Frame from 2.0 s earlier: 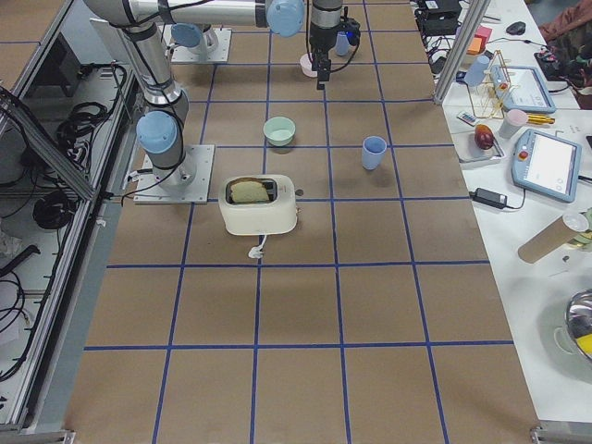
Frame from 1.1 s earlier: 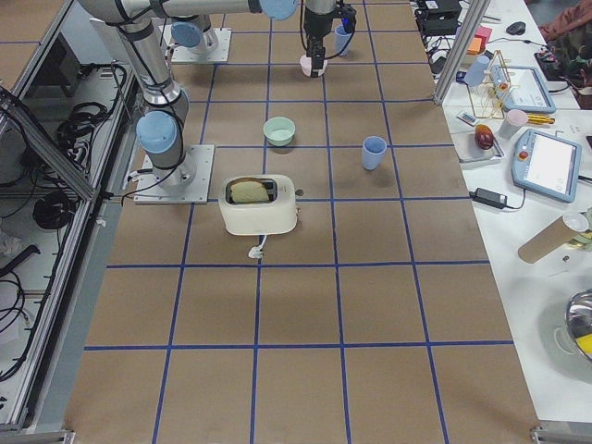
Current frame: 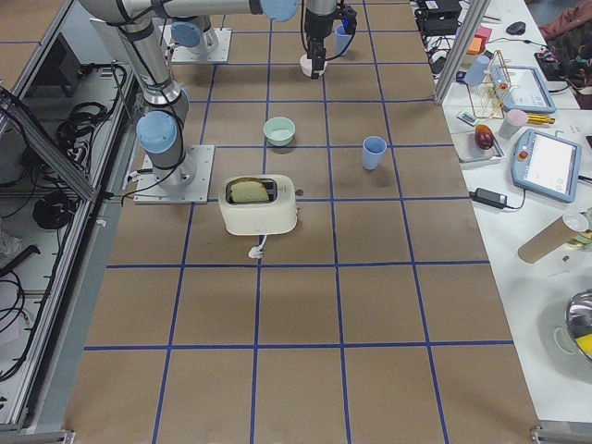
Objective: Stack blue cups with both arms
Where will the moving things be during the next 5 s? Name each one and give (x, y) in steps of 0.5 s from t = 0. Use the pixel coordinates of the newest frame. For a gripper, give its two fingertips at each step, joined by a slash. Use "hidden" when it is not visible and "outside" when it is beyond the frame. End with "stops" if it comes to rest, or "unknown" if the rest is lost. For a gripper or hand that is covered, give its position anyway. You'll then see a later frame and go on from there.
blue cup: (373, 153) (373, 153) (373, 153) (373, 153) (373, 153) (373, 153) (369, 146) (363, 135) (357, 127) (354, 121) (353, 108)
blue cup: (343, 41) hidden hidden (343, 41) (344, 41) (346, 41) hidden hidden hidden hidden (358, 88)
robot's left gripper: outside outside outside/(344, 12) (343, 19)/(347, 31) (344, 31)/(347, 42) (346, 39)/(347, 40) (354, 44)/(355, 45) (363, 60)/(363, 60) (360, 83)/(361, 83) (359, 86)/(360, 87) (364, 68)/(370, 75)
robot's right gripper: (311, 60)/(314, 78) (320, 66)/(324, 85) (347, 103)/(353, 123) (371, 134)/(377, 153) (377, 143)/(383, 164) (373, 149)/(379, 168) (370, 159)/(372, 164) (367, 152)/(367, 153) (358, 129)/(358, 130) (355, 127)/(355, 128) (355, 118)/(355, 119)

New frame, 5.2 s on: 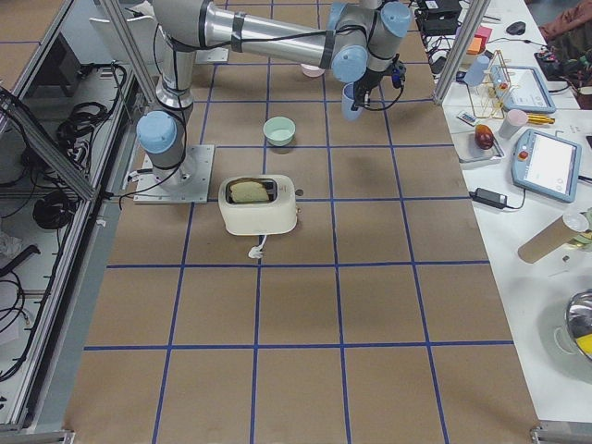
blue cup: (353, 102) (354, 83) (355, 65) (358, 65) (360, 71) (360, 75) stops
robot's left gripper: (369, 48)/(378, 58) (364, 5)/(369, 15) outside outside outside outside stops
robot's right gripper: (354, 108)/(354, 109) (352, 80)/(352, 81) (353, 65)/(352, 66) (357, 65)/(357, 66) (357, 69)/(357, 70) (357, 68)/(356, 73) (363, 60)/(360, 76) (359, 59)/(358, 76) (330, 68)/(330, 86) (315, 70)/(314, 88) (311, 67)/(310, 85)

